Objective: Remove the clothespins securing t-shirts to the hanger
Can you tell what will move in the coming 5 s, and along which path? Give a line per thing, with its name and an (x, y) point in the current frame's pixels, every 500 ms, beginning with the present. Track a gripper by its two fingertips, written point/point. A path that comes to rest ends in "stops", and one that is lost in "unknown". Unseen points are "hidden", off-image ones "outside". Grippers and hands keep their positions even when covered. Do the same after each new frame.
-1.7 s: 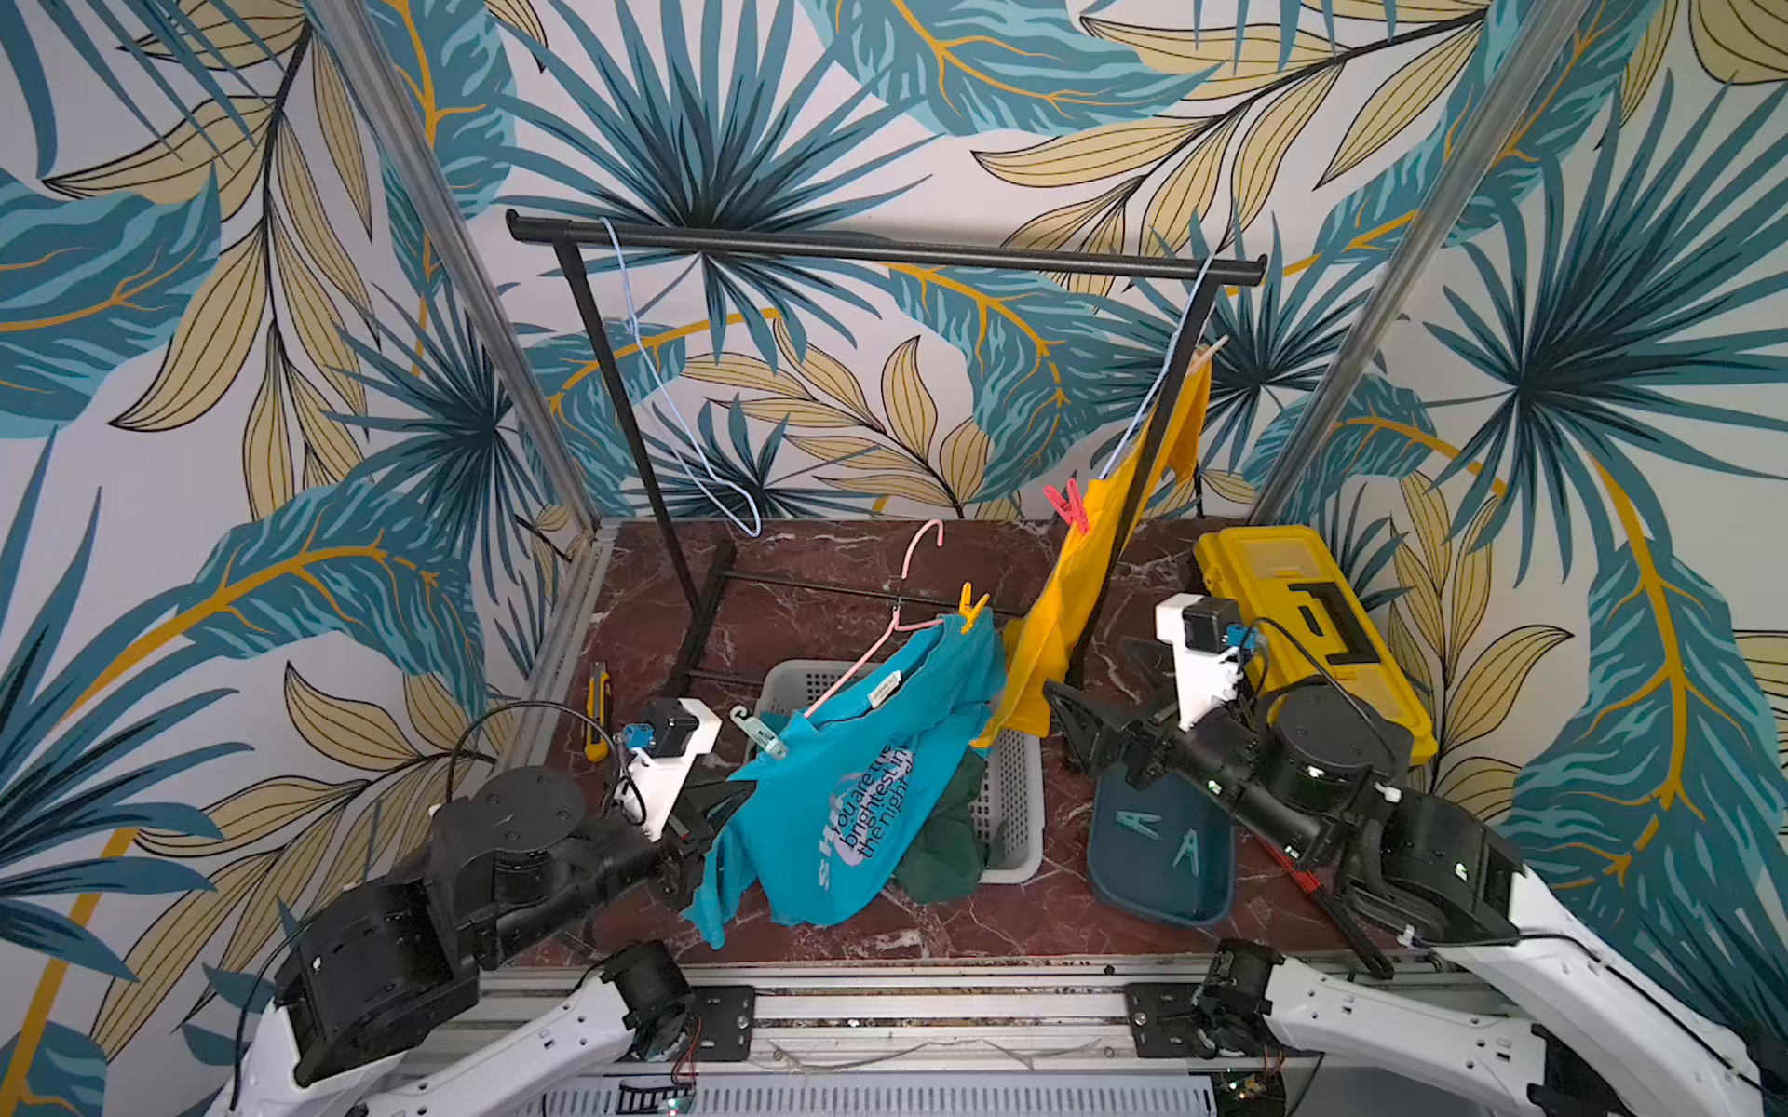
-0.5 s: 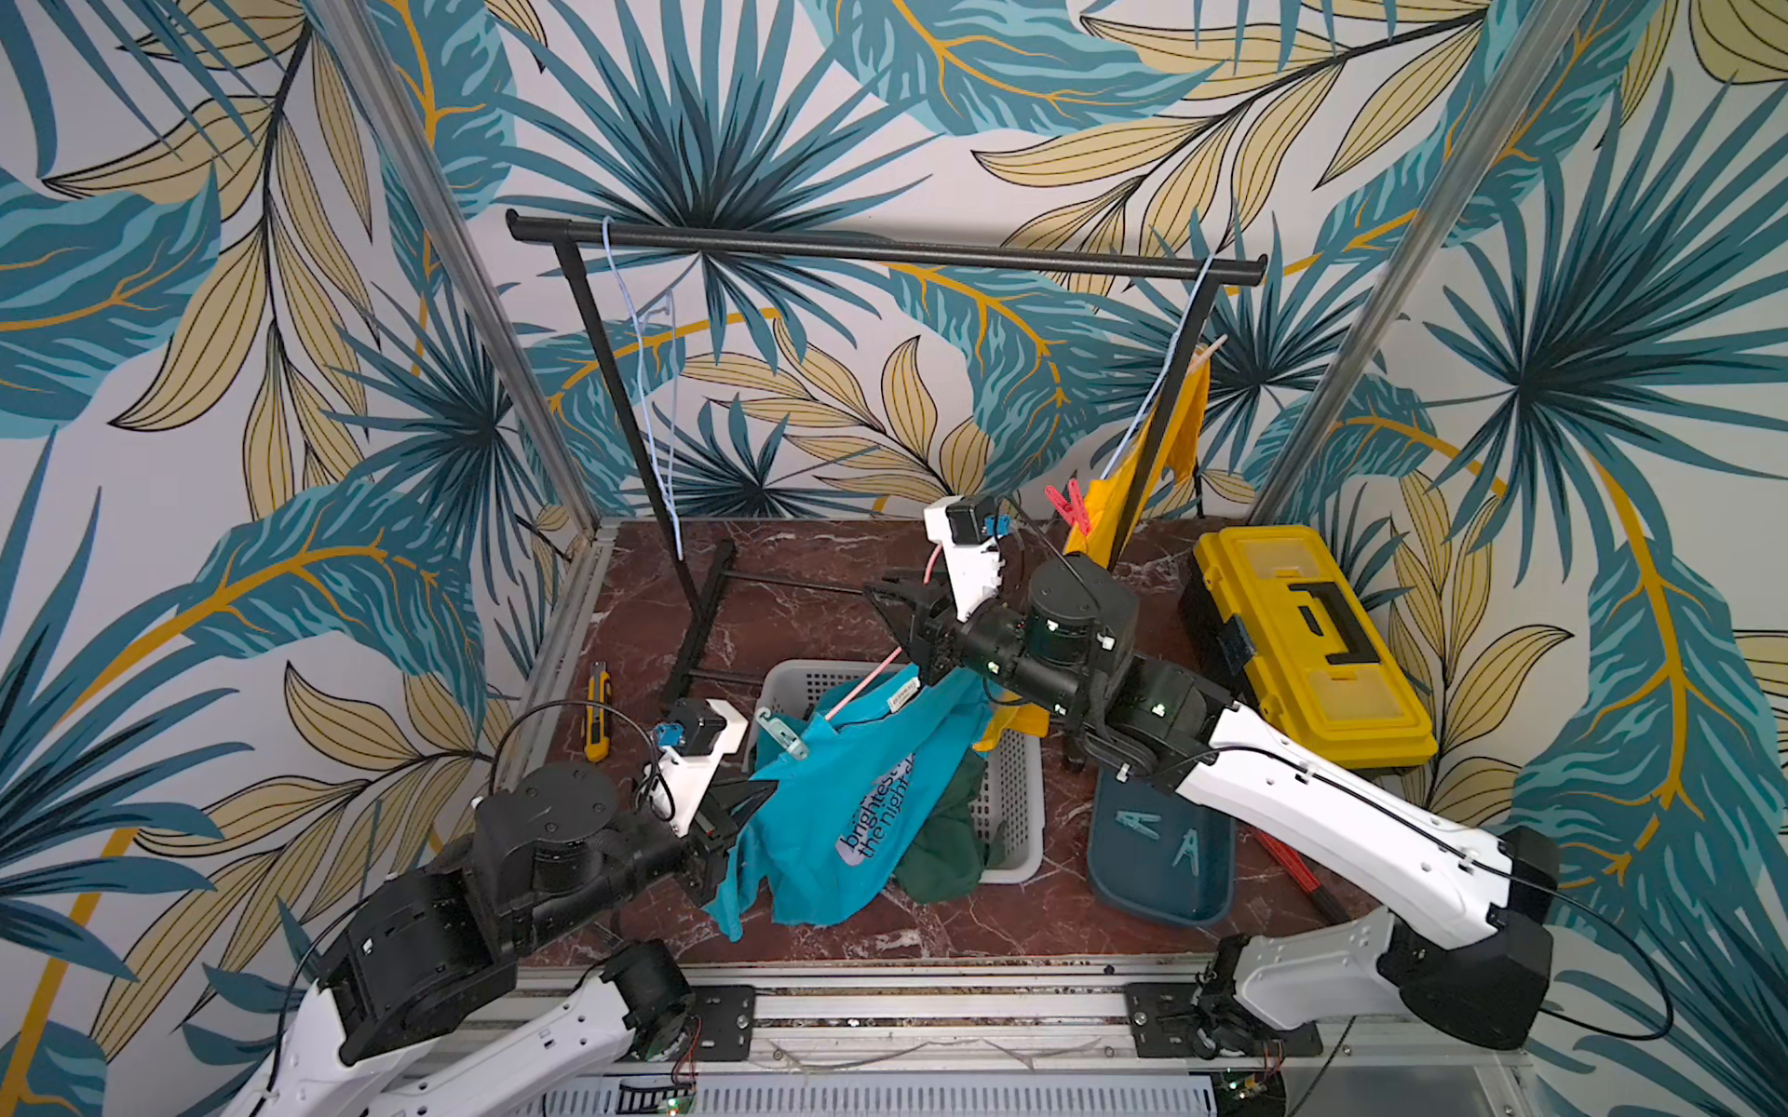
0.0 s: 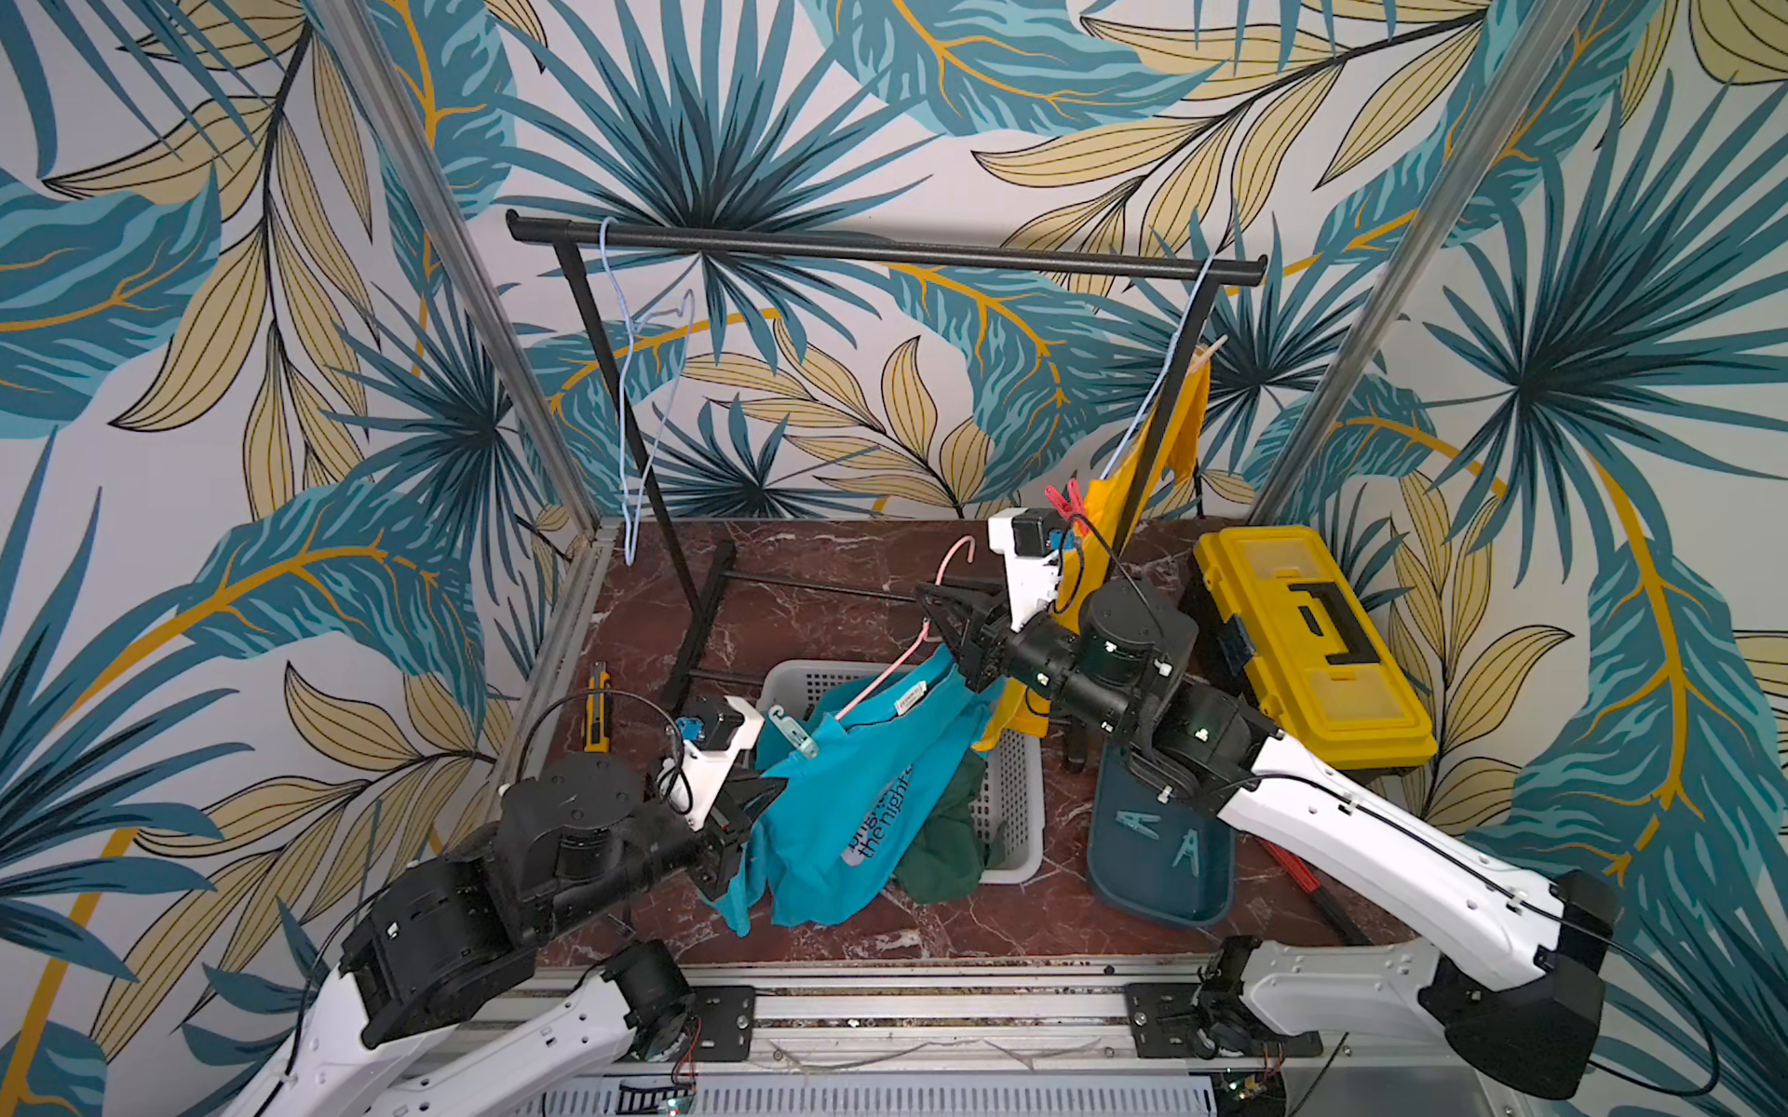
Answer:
robot's left gripper: (786, 779)/(788, 780) (761, 745)/(823, 805) (760, 690)/(831, 754) (784, 650)/(845, 703) (815, 698)/(852, 746) (809, 702)/(842, 746) (805, 706)/(837, 746) (804, 707)/(830, 738) (796, 697)/(824, 726) (775, 672)/(834, 731) (787, 676)/(831, 727)

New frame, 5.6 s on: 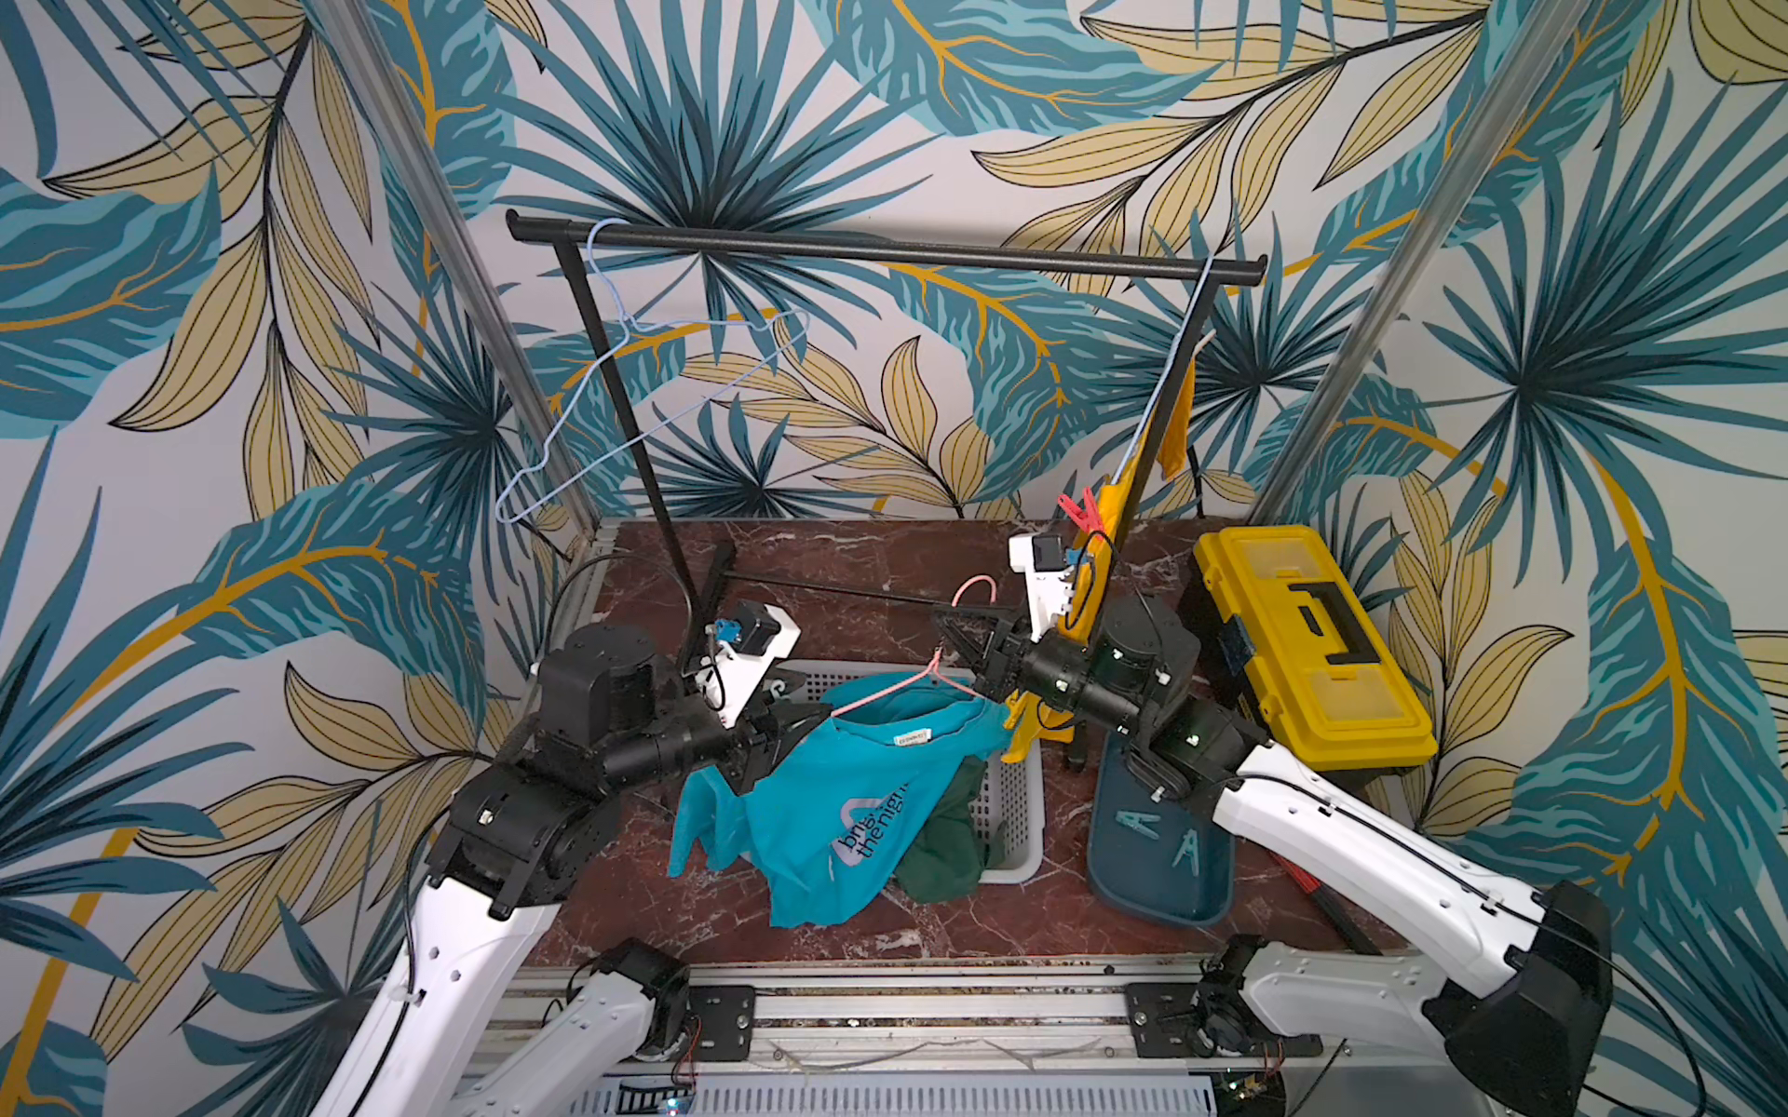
pink wire hanger: (902, 690) (902, 690) (894, 693) (852, 726) stops
pale green clothespin: (782, 707) (782, 707) (779, 679) (763, 670) (789, 686) hidden hidden hidden hidden hidden (1182, 829)
yellow clothespin: (1017, 709) (1017, 709) (1006, 709) (972, 743) (964, 732) hidden hidden (964, 732) stops
robot's left gripper: (807, 681)/(829, 707) (817, 692)/(826, 703) (796, 647)/(805, 654) (781, 637)/(791, 645) (805, 661)/(814, 669) (913, 711)/(920, 721) (1069, 756)/(1075, 768) (1190, 795)/(1197, 806) (1206, 784)/(1224, 810) (1180, 782)/(1224, 854) (1096, 827)/(1138, 912)
robot's right gripper: (934, 612)/(935, 611) (935, 613)/(936, 612) (914, 612)/(915, 611) (857, 642)/(866, 639) (870, 634)/(896, 626) (1045, 628)/(1068, 600) (1159, 677)/(1216, 667) (1269, 691)/(1338, 701) (1271, 700)/(1347, 710) (1271, 700)/(1349, 712) (1231, 687)/(1312, 697)

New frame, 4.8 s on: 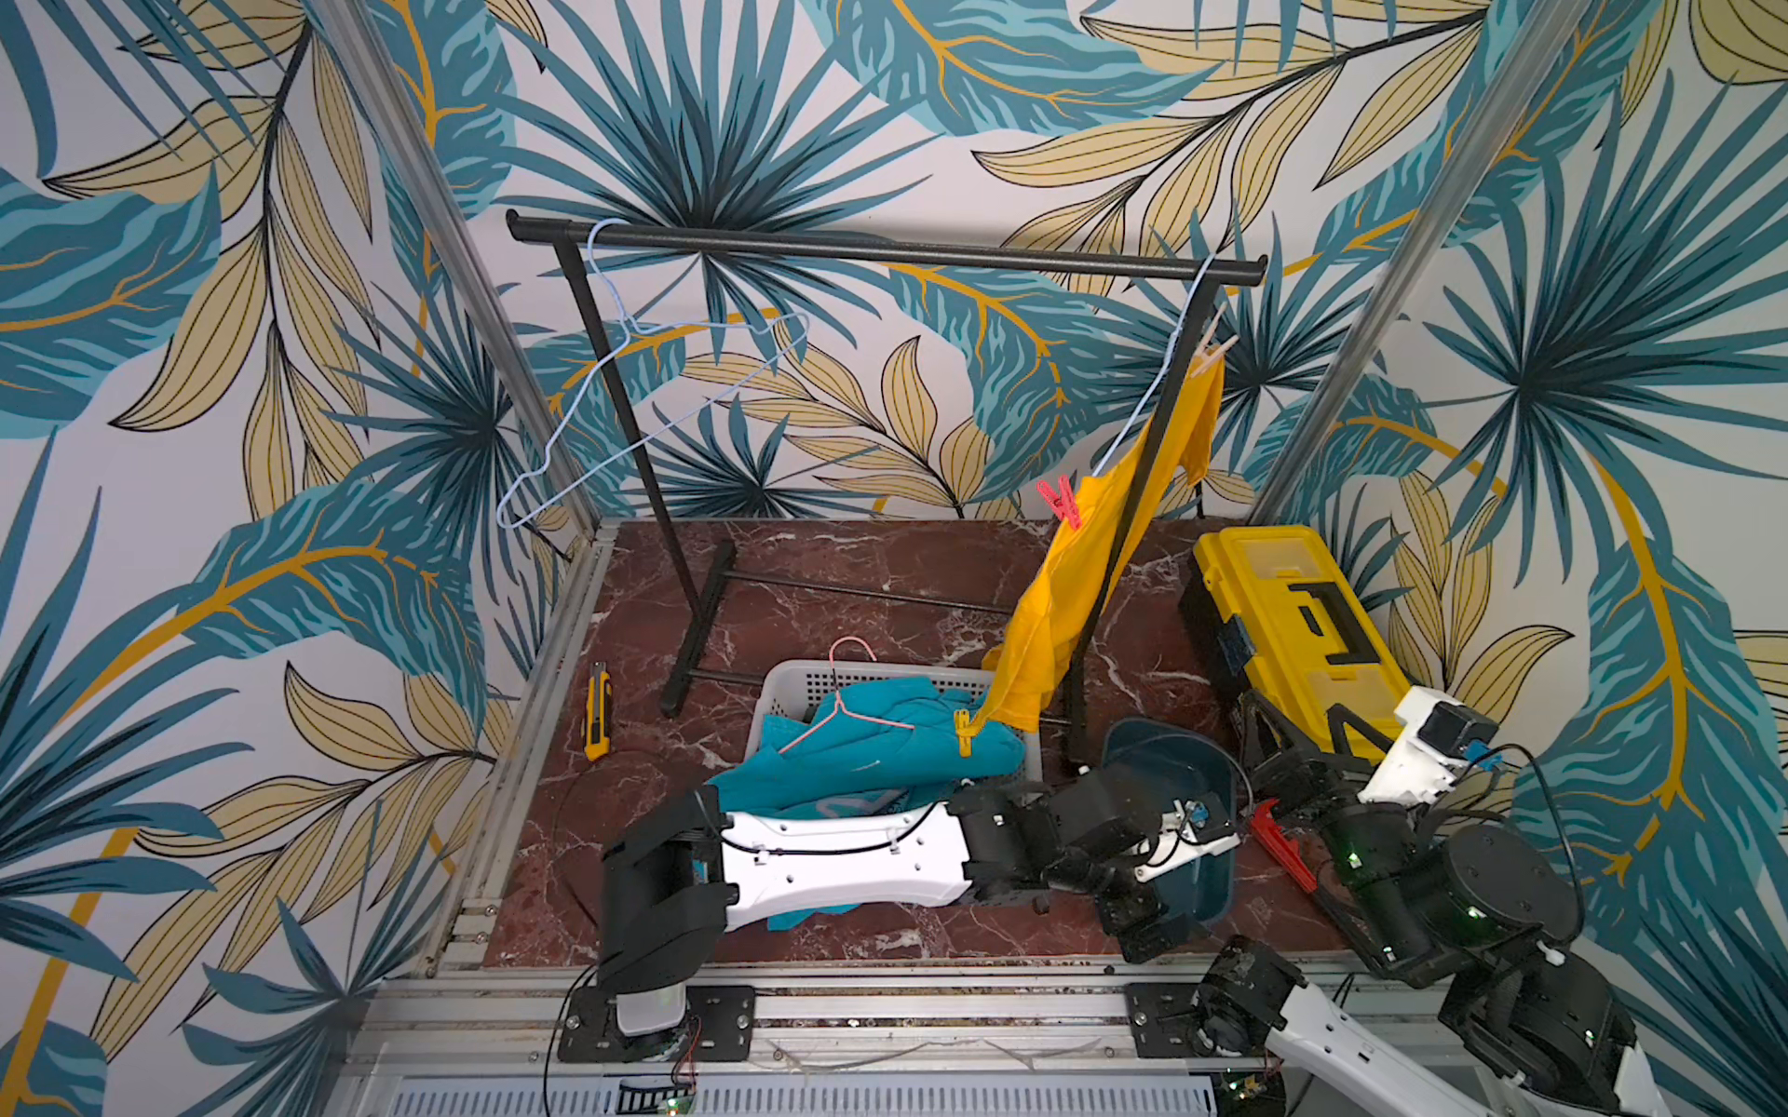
yellow clothespin: (964, 732) (964, 732) (964, 732) (964, 732) (964, 732) (966, 728) (970, 720) (966, 728) (953, 761) (943, 782) (941, 782)
robot's left gripper: (1162, 834)/(1201, 923) (1045, 793)/(1097, 873) (863, 665)/(944, 695) (770, 644)/(846, 632) (816, 669)/(870, 654) (842, 687)/(862, 681) (852, 658)/(852, 658) (846, 636)/(847, 636) (848, 656)/(849, 656) stops
robot's right gripper: (1248, 693)/(1329, 704) (1188, 677)/(1270, 685) (1119, 659)/(1197, 663) (1122, 659)/(1195, 666) (1117, 667)/(1189, 674) (1117, 675)/(1189, 681) (1125, 677)/(1196, 683) (1113, 667)/(1184, 673) (1046, 705)/(1105, 683) (1036, 745)/(1085, 700) (986, 769)/(1015, 720)

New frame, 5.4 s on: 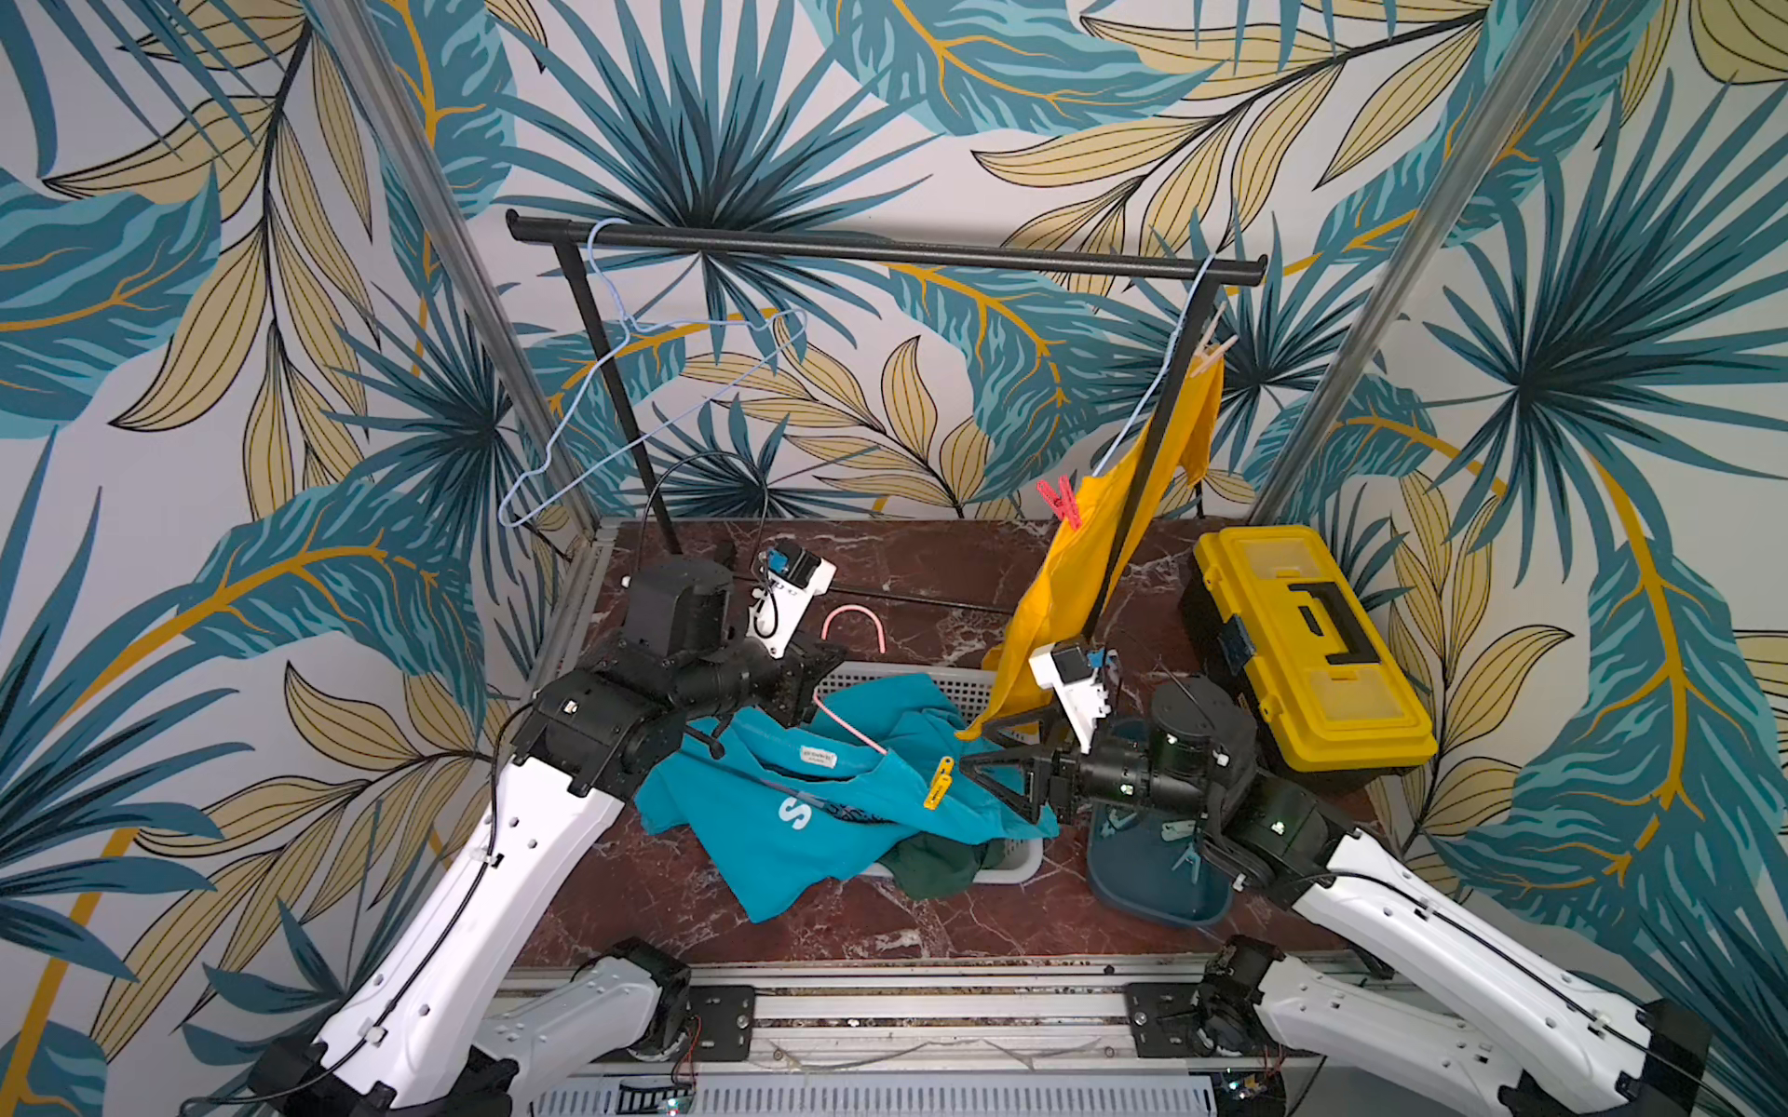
yellow clothespin: (939, 782) (939, 782) (939, 782) (939, 782) (940, 781) (946, 775) (953, 770) (1020, 776) (1128, 790) (1169, 820) (1133, 858)
robot's right gripper: (963, 763)/(982, 729) (943, 775)/(959, 747) (934, 776)/(945, 757) (937, 766)/(947, 748) (933, 770)/(946, 747) (928, 777)/(936, 760) (941, 767)/(946, 758) (1002, 734)/(1008, 729) (1175, 765)/(1184, 768) (1182, 778)/(1204, 789) (1146, 757)/(1190, 770)

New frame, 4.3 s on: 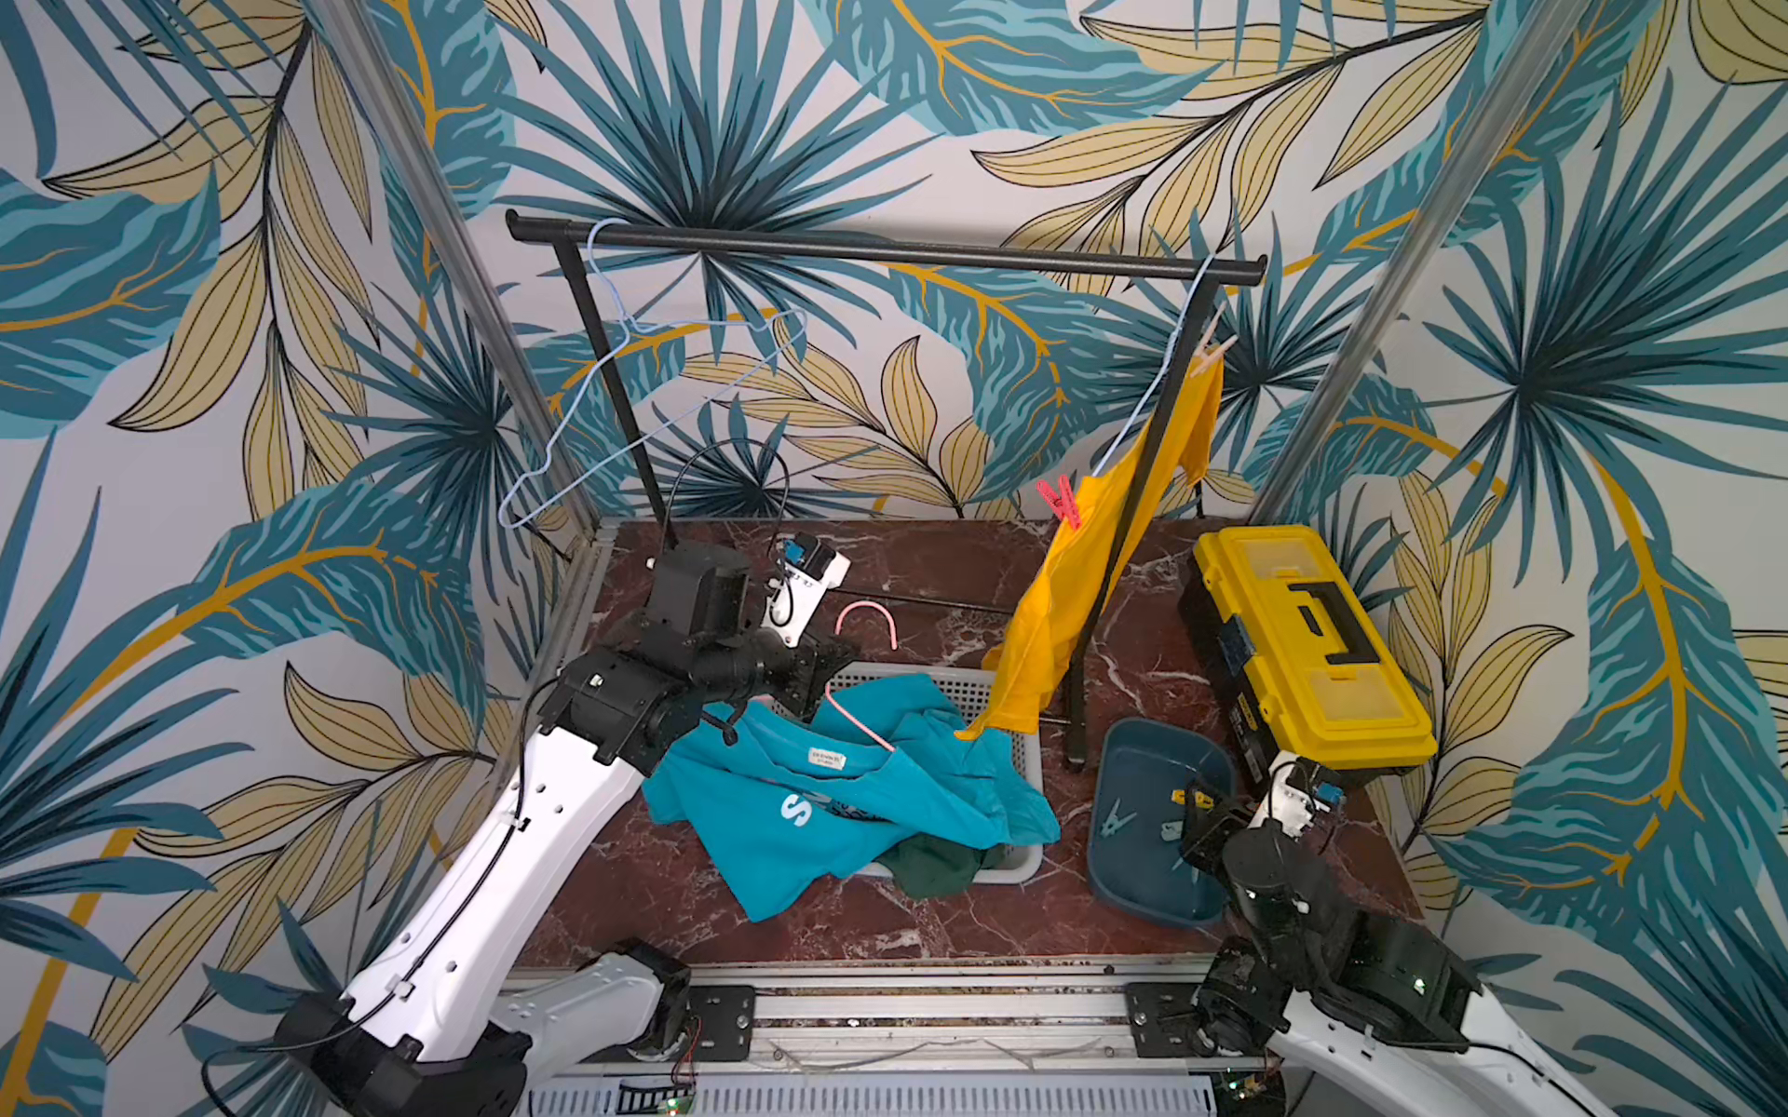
teal t-shirt: (835, 787) (835, 787) (838, 787) (847, 793) (853, 796) (866, 797) (886, 799) (915, 793) stops
pink wire hanger: (827, 723) (827, 723) (832, 726) (855, 728) (873, 729) (900, 732) (942, 737) (983, 734) stops
yellow clothespin: (1193, 799) (1134, 852) (1131, 868) stops
robot's left gripper: (856, 650)/(857, 650) (857, 650)/(858, 651) (866, 657)/(867, 657) (903, 660)/(904, 660) (919, 657)/(920, 658) (918, 652)/(931, 663) (828, 618)/(900, 645) (826, 646)/(895, 664) (862, 670)/(925, 685) (868, 666)/(888, 670) (851, 653)/(852, 653)
robot's right gripper: (1192, 781)/(1209, 790) (1172, 771)/(1218, 794) (1049, 720)/(1086, 711) (910, 735)/(934, 712) (868, 725)/(886, 707) (869, 699)/(870, 698) (948, 706)/(950, 705) (994, 698)/(995, 697) (991, 697)/(992, 696) (988, 700)/(989, 699) (982, 709)/(983, 708)

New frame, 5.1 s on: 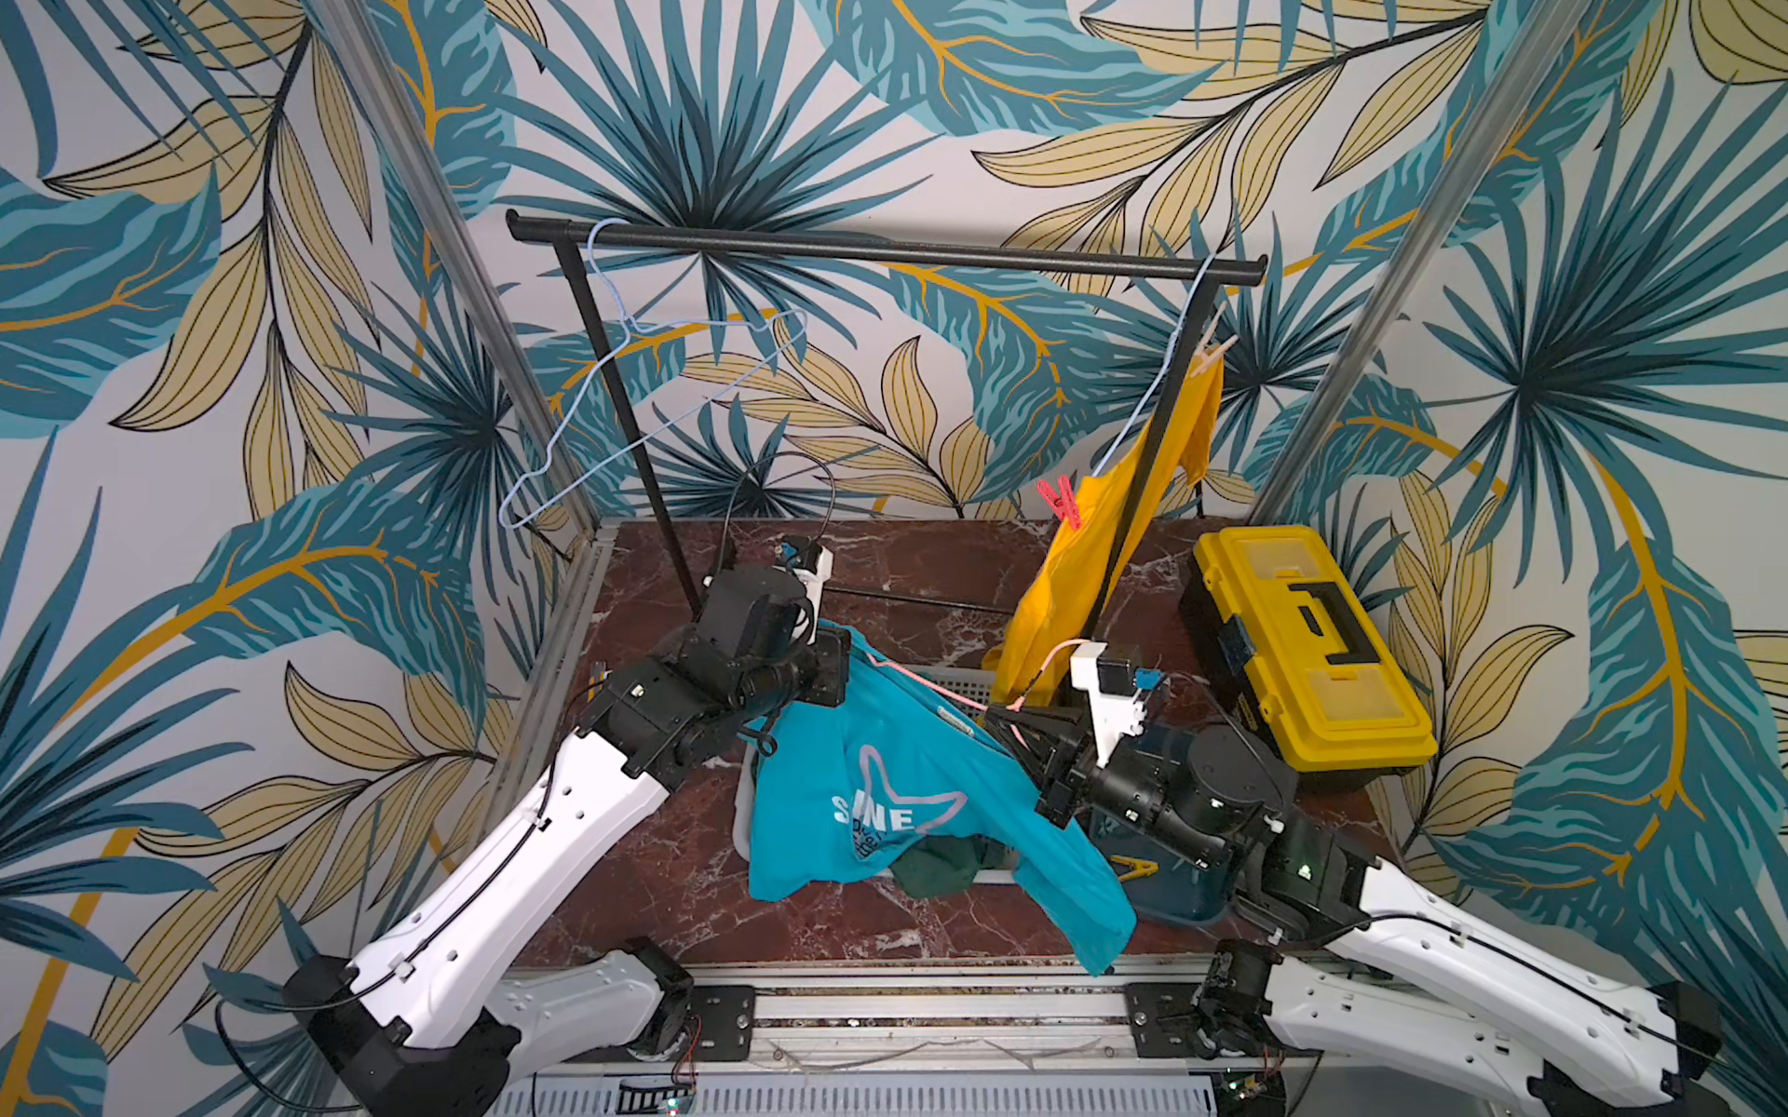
teal t-shirt: (911, 787) (905, 782) (907, 780) (915, 784) (902, 786) (866, 755) (868, 743) (878, 771) (894, 785) stops
pink wire hanger: (978, 737) (972, 740) (978, 745) (978, 736) (918, 653) (853, 550) (845, 516) (900, 569) (961, 617) (959, 654) (956, 692)
robot's left gripper: (841, 642)/(842, 642) (835, 626)/(836, 626) (808, 610)/(809, 610) (822, 633)/(823, 633) (805, 651)/(806, 651) (798, 656)/(798, 656) (821, 679)/(822, 679) (823, 700)/(870, 709) (770, 644)/(828, 649) (777, 569)/(796, 580) (787, 561)/(797, 577)
robot's right gripper: (988, 713)/(989, 712) (990, 727)/(991, 725) (1008, 740)/(1008, 739) (1019, 728)/(1020, 727) (938, 640)/(939, 639) (872, 543)/(874, 542) (883, 512)/(884, 511) (935, 576)/(936, 575) (1006, 631)/(1008, 630) (1016, 680)/(1017, 679) (979, 695)/(980, 693)

